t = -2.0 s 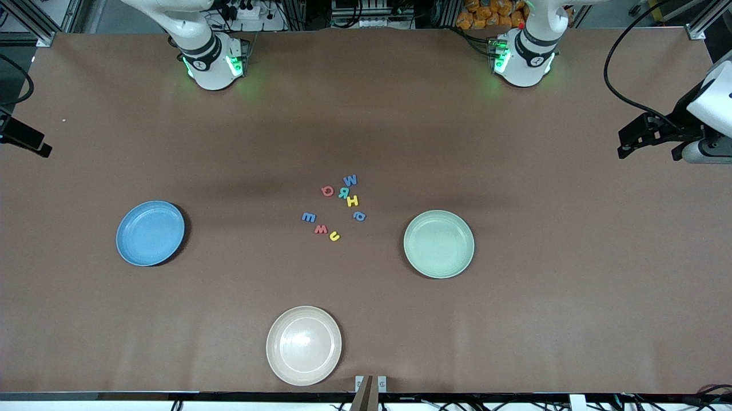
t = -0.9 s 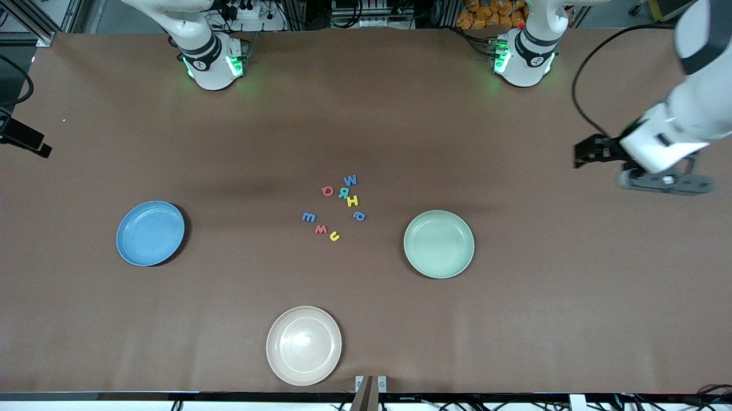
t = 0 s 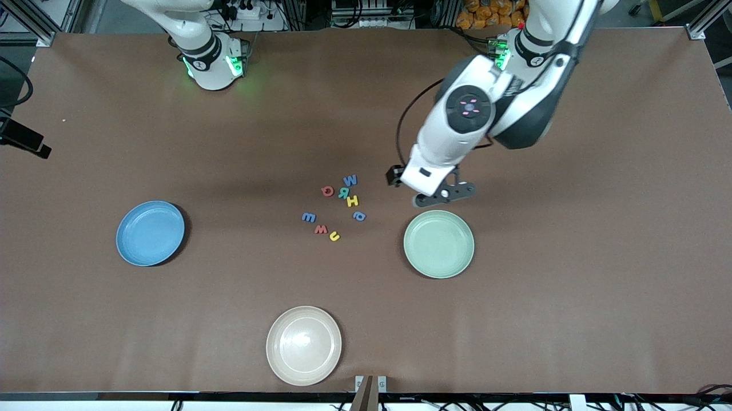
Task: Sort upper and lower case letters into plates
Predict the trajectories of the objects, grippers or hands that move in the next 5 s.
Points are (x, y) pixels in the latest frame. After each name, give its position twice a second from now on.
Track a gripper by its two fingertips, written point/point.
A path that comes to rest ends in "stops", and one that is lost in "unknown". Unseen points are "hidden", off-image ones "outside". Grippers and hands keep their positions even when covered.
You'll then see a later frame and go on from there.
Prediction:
robot's left gripper: (396, 185)/(430, 176) (358, 205)/(383, 186) (350, 215)/(372, 197) (342, 212)/(364, 196) (342, 212)/(362, 196) (344, 209)/(358, 198) (345, 208)/(354, 201) (350, 207)/(359, 201) (376, 214)/(385, 208) (410, 226)/(420, 221) (432, 236)/(442, 232)
robot's right gripper: (1, 146)/(48, 154) (4, 148)/(51, 156) (4, 150)/(52, 158) (5, 150)/(52, 158) (7, 152)/(54, 160) (20, 160)/(66, 166) (44, 178)/(90, 181) (79, 199)/(123, 200) (99, 210)/(142, 210) (111, 213)/(153, 212) (133, 219)/(174, 218)

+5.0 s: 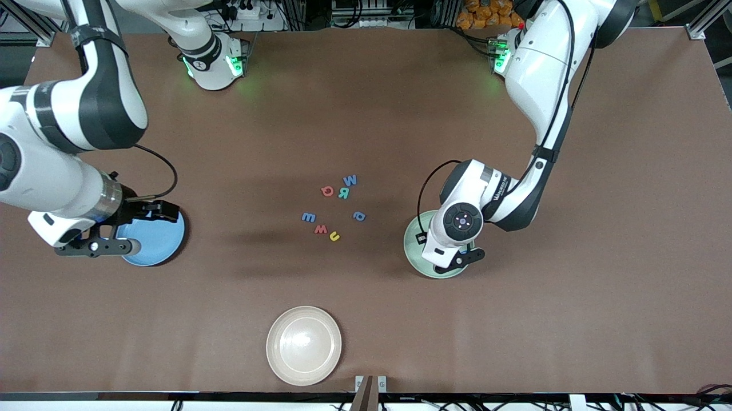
robot's left gripper: (432, 236)/(442, 232) (427, 240)/(452, 230) (424, 241)/(454, 230) (414, 230)/(447, 220) (406, 223)/(438, 214) stops
robot's right gripper: (132, 219)/(173, 218) (156, 220)/(194, 219) (192, 229)/(228, 227) (242, 231)/(277, 230) (249, 227)/(283, 229) (268, 219)/(297, 227) (291, 206)/(318, 217) (295, 208)/(321, 218) (294, 210)/(320, 219) (298, 214)/(320, 221) (304, 218)/(315, 221)

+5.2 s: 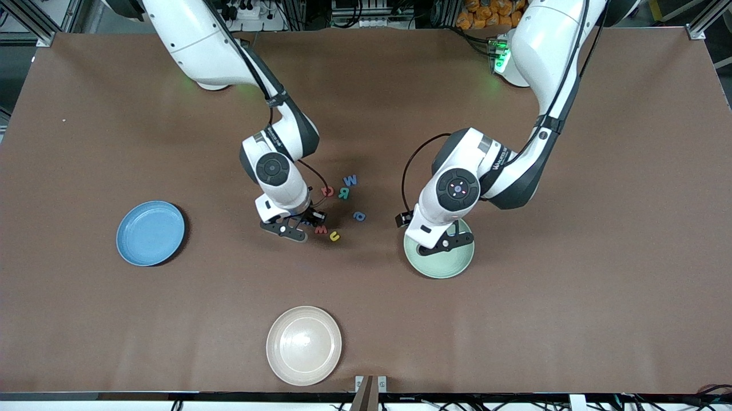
robot's left gripper: (407, 223)/(439, 214) (383, 209)/(415, 202) (358, 200)/(389, 193) (345, 193)/(373, 183) (339, 186)/(365, 174) (342, 183)/(367, 171) (344, 185)/(369, 174) (347, 184)/(365, 177) (349, 184)/(360, 179) (352, 188)/(363, 183) (378, 196)/(390, 192)
robot's right gripper: (303, 220)/(314, 223) (237, 229)/(250, 232) (156, 235)/(170, 237) (128, 231)/(146, 233) (125, 234)/(158, 234) (126, 216)/(160, 215) (107, 206)/(142, 206) (115, 206)/(150, 205) (154, 213)/(188, 208) (173, 229)/(207, 222) (209, 233)/(243, 222)

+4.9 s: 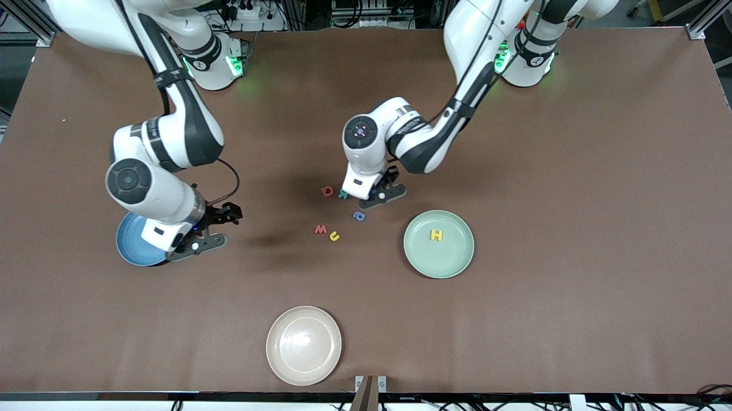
robot's left gripper: (369, 192)/(381, 188) (417, 222)/(429, 219) (417, 227)/(442, 221) (404, 222)/(435, 215) (385, 202)/(418, 198) (385, 201)/(418, 196) (385, 201)/(418, 196) (384, 201)/(417, 196) (386, 202)/(419, 197) (384, 200)/(417, 192) (354, 193)/(381, 179)
robot's right gripper: (200, 232)/(234, 221) (248, 236)/(281, 224) (296, 242)/(325, 227) (305, 250)/(332, 233) (317, 246)/(342, 228) (319, 246)/(343, 229) (323, 246)/(345, 230) (331, 244)/(337, 239) (331, 246)/(337, 242) (297, 258)/(305, 254) (220, 258)/(228, 255)

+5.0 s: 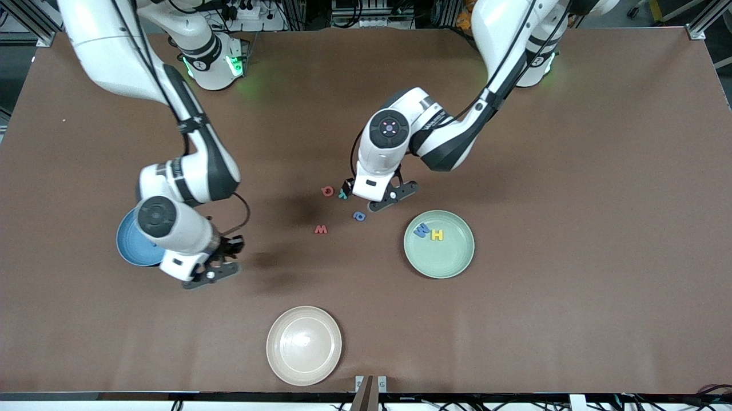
robot's left gripper: (354, 193)/(382, 179) (345, 196)/(366, 177) (347, 209)/(360, 186) (344, 213)/(356, 189) (340, 209)/(353, 186) (340, 205)/(351, 185) (340, 204)/(349, 187) (340, 202)/(346, 191) (345, 208)/(350, 198) (378, 214)/(385, 204) (426, 231)/(435, 222)
robot's right gripper: (223, 258)/(231, 255) (166, 242)/(174, 240) (146, 231)/(155, 228) (137, 233)/(164, 224) (153, 246)/(184, 234) (155, 248)/(186, 236) (167, 245)/(198, 232) (176, 244)/(206, 231) (191, 241)/(221, 227) (258, 237)/(285, 215) (321, 229)/(340, 203)

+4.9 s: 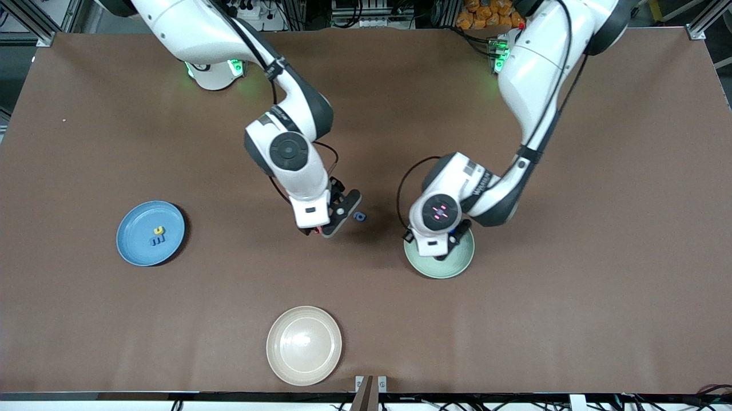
green plate: (439, 244) (439, 244) (439, 244) (439, 244) (439, 244) (439, 244) (439, 243) (439, 241) (416, 231) (391, 221) (391, 221)
robot's left gripper: (416, 228)/(423, 218) (432, 225)/(441, 217) (426, 224)/(449, 209) (425, 225)/(450, 208) (425, 225)/(450, 208) (424, 225)/(449, 208) (422, 223)/(447, 206) (410, 223)/(433, 205) (377, 218)/(394, 194) (356, 207)/(373, 183) (336, 204)/(351, 180)
robot's right gripper: (316, 228)/(336, 203) (341, 234)/(352, 206) (353, 228)/(362, 202) (354, 228)/(363, 202) (354, 230)/(363, 205) (356, 226)/(359, 218) (353, 229)/(356, 222) (315, 249)/(321, 242) (235, 265)/(244, 259) (152, 254)/(162, 250) (148, 234)/(157, 231)

